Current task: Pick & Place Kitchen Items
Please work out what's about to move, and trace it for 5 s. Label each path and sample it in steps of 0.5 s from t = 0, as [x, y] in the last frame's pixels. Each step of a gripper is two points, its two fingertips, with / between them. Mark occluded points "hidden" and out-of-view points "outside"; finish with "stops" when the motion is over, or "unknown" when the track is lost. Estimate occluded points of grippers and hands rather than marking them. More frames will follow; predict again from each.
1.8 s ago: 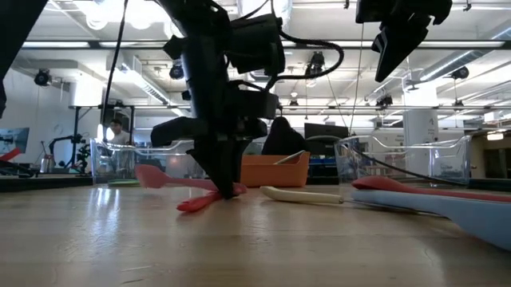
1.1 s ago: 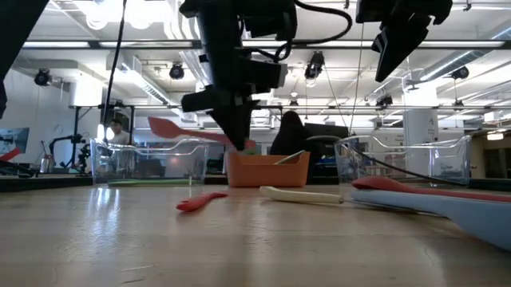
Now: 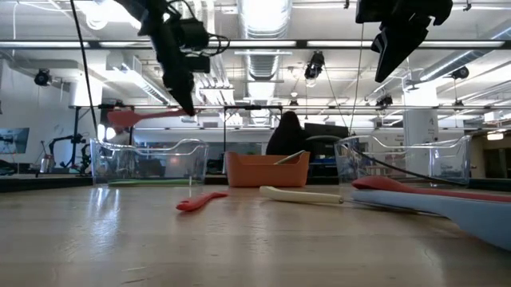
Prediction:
pink-red silicone spatula: [148, 116] [149, 138] [148, 159] [147, 173] [146, 178] stops
robot's left gripper: [191, 114]/[191, 114] [189, 136]/[189, 136] [192, 156]/[192, 156] [188, 178]/[188, 178] [184, 177]/[186, 176] [178, 151]/[182, 149] [174, 79]/[179, 75] [183, 32]/[184, 16] [198, 34]/[195, 18] [183, 62]/[179, 50] [183, 60]/[179, 49]
robot's right gripper: [380, 81]/[379, 81] [380, 81]/[380, 82] [382, 82]/[381, 82] [388, 87]/[387, 87] [388, 88]/[387, 88] [386, 85]/[385, 85] [380, 76]/[379, 76] [376, 74]/[376, 75] [380, 70]/[380, 72] [393, 93]/[394, 94] [386, 99]/[389, 102]

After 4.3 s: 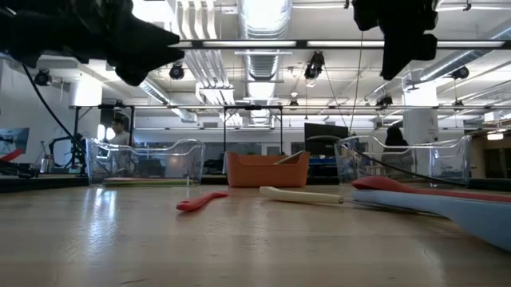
cream-handled knife: [331, 199] [331, 199] [331, 199] [331, 199] [331, 199] [331, 199] [342, 198] [339, 197] [326, 187] [299, 144] [287, 105]
gray silicone spoon: [463, 214] [463, 214] [463, 214] [463, 214] [463, 214] [463, 214] [467, 205] [461, 209] [454, 206] [431, 195] [391, 187]
large red silicone spoon: [438, 192] [438, 192] [438, 192] [438, 192] [438, 192] [438, 192] [454, 192] [454, 193] [455, 195] [449, 195] [450, 206]
robot's left gripper: [185, 53]/[181, 39] [183, 61]/[179, 51] stops
robot's right gripper: [387, 77]/[387, 79] [390, 92]/[392, 94] [358, 116]/[365, 126] [282, 148]/[296, 160] [271, 207]/[286, 207] [267, 215]/[281, 212] [275, 217]/[280, 216] [266, 199]/[270, 198] [250, 182]/[254, 182] [239, 124]/[243, 126] [246, 76]/[250, 79]

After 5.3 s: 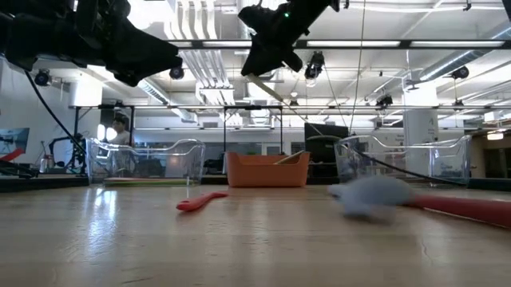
cream-handled knife: [281, 100] [259, 88] [265, 109] [266, 130] [266, 150] [267, 158] [256, 137] [241, 122] [253, 122] [266, 127] [266, 134]
gray silicone spoon: [370, 195] [370, 205] stops
robot's left gripper: [183, 62]/[179, 52] [183, 62]/[179, 52] [183, 62]/[179, 52] [183, 64]/[180, 54] [183, 65]/[180, 55] [182, 67]/[180, 58] [182, 67]/[180, 58] [182, 70]/[179, 60] [180, 79]/[177, 69] [181, 74]/[178, 64] [181, 74]/[179, 64]
robot's right gripper: [245, 74]/[248, 76] [239, 54]/[242, 56] [241, 81]/[243, 83] [243, 97]/[245, 98] [236, 127]/[238, 127] [232, 140]/[234, 141] [227, 112]/[229, 113] [221, 85]/[224, 87] [251, 83]/[253, 85] [276, 89]/[279, 92] [274, 98]/[276, 100]

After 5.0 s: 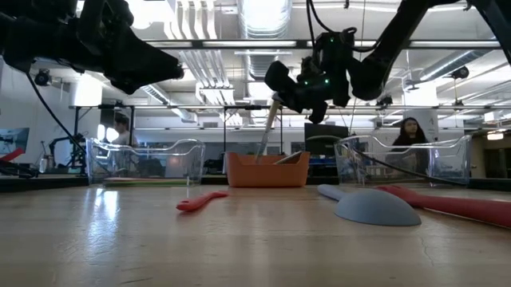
cream-handled knife: [266, 134] [275, 143] [284, 147] [294, 153] [299, 156] stops
orange plastic bin: [267, 170] [267, 170] [267, 170] [276, 170] [282, 170] stops
robot's right gripper: [274, 98]/[276, 100] [278, 110]/[281, 112] [286, 120]/[289, 121] [288, 131]/[296, 132] [285, 116]/[292, 117] [274, 96]/[275, 96] [271, 117]/[271, 117] [284, 139]/[284, 139] [299, 132]/[299, 132] [299, 126]/[299, 126] [306, 128]/[306, 128]

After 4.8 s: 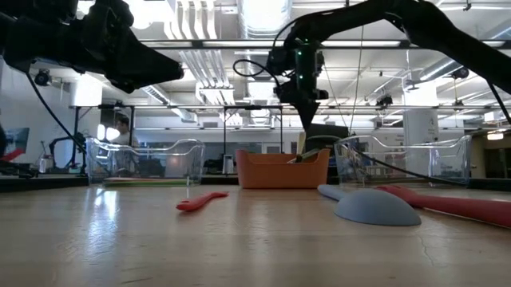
cream-handled knife: [299, 157] [294, 159] [290, 160] [286, 162] stops
robot's right gripper: [306, 128]/[306, 128] [303, 131]/[303, 131] [301, 130]/[301, 130] [308, 69]/[308, 69] [319, 14]/[319, 14] [382, 2]/[382, 2] [404, 19]/[404, 19] [411, 91]/[426, 102] [441, 151]/[484, 173] [509, 223]/outside outside

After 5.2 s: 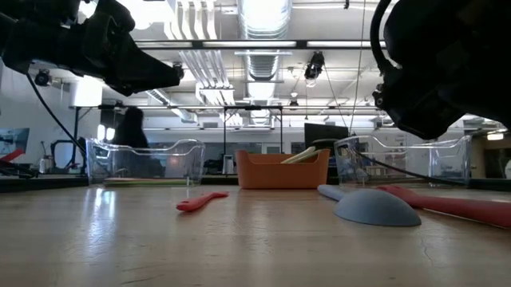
large red silicone spoon: [454, 206] [454, 206] [446, 205] [441, 174] [437, 142] [433, 104] [409, 85] [386, 90] [376, 104] [369, 128] [380, 146]
robot's right gripper: outside [495, 275]/outside outside outside [484, 163]/[488, 162] [450, 102]/[454, 103] [411, 89]/[414, 89] [398, 95]/[399, 94] [389, 109]/[390, 107] [378, 133]/[379, 131] [392, 154]/[393, 152]

